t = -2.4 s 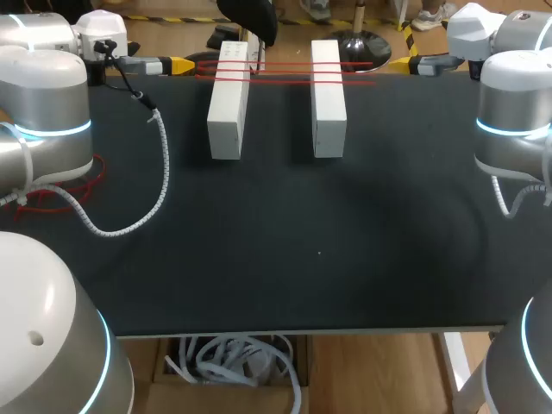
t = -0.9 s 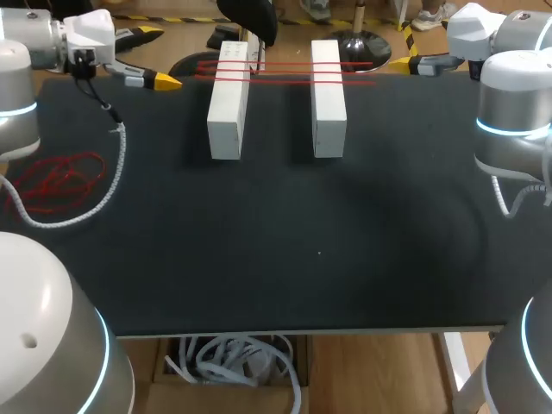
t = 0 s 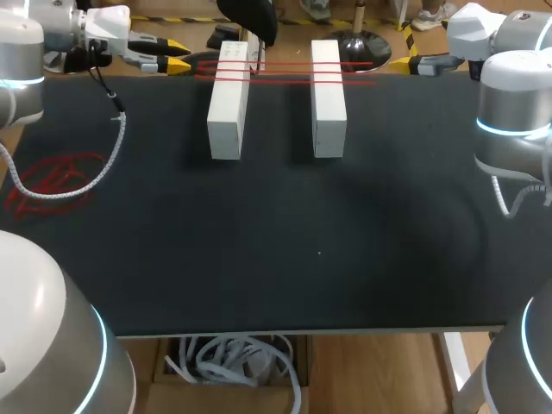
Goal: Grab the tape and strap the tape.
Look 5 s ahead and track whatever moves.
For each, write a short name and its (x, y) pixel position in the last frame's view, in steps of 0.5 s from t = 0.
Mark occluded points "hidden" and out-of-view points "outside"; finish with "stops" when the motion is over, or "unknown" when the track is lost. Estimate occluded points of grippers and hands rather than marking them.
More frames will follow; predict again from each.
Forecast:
red wire strip: (285, 81) (285, 81) (285, 81) (285, 81) (285, 81) (285, 81) (285, 81) (286, 80) (283, 77) (278, 71) (273, 66)
robot's left gripper: (184, 57) (190, 62) (193, 67) (195, 70) (195, 72) (195, 73) (195, 75) (195, 75) (199, 72) (189, 56) (178, 47)

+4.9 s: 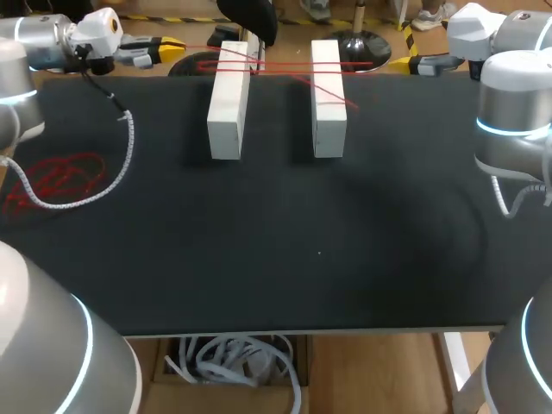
red wire strip: (273, 66) (272, 65) (277, 70) (284, 71) (284, 79) (288, 76) (291, 69) (291, 39) (293, 37) stops
robot's left gripper: (179, 48) (178, 47) (184, 47) (186, 49) (186, 64) (184, 70) (184, 68) (187, 56) stops

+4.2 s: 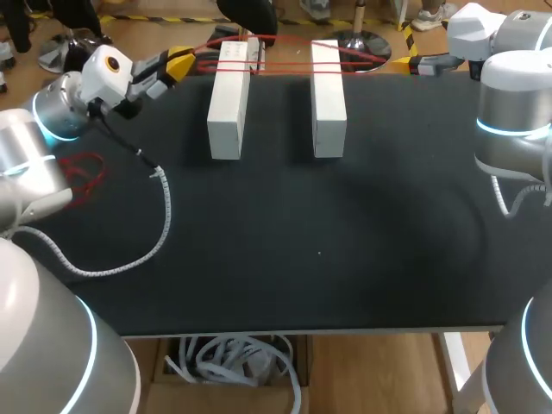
robot's right gripper: (418, 45) (418, 45) (422, 44) (441, 59) (427, 97) (406, 121) (390, 125) (382, 106) (389, 87) (387, 62) (385, 51)

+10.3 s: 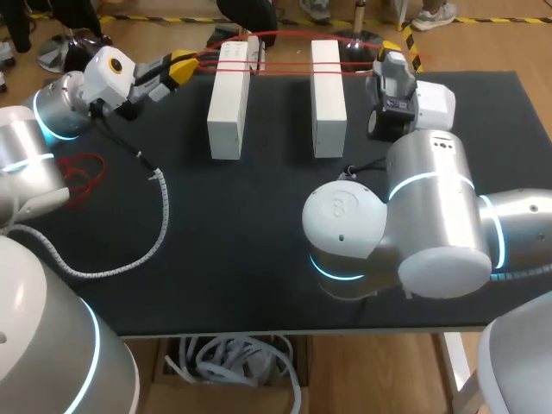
red wire strip: (306, 34) (309, 26) (310, 22) (310, 22) (310, 22) (310, 24) (310, 29) (309, 53) (310, 84) (310, 84) (317, 81)
robot's left gripper: (191, 58) (199, 53) (207, 52) (202, 48) (202, 48) (200, 49) (214, 42) (218, 41) stops

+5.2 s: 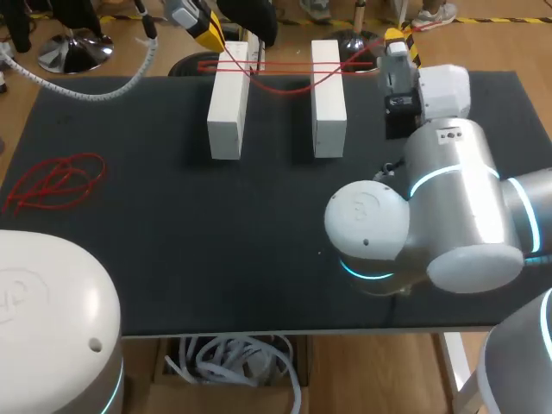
red wire strip: (321, 78) (322, 78) (321, 76) (319, 78) (319, 82) (317, 81) (312, 74) (310, 69) (310, 67) stops
robot's right gripper: (392, 40) (403, 34) (402, 31) (408, 26) (385, 27) (375, 30) (385, 19) (394, 16) (394, 13) (393, 12) (392, 5)

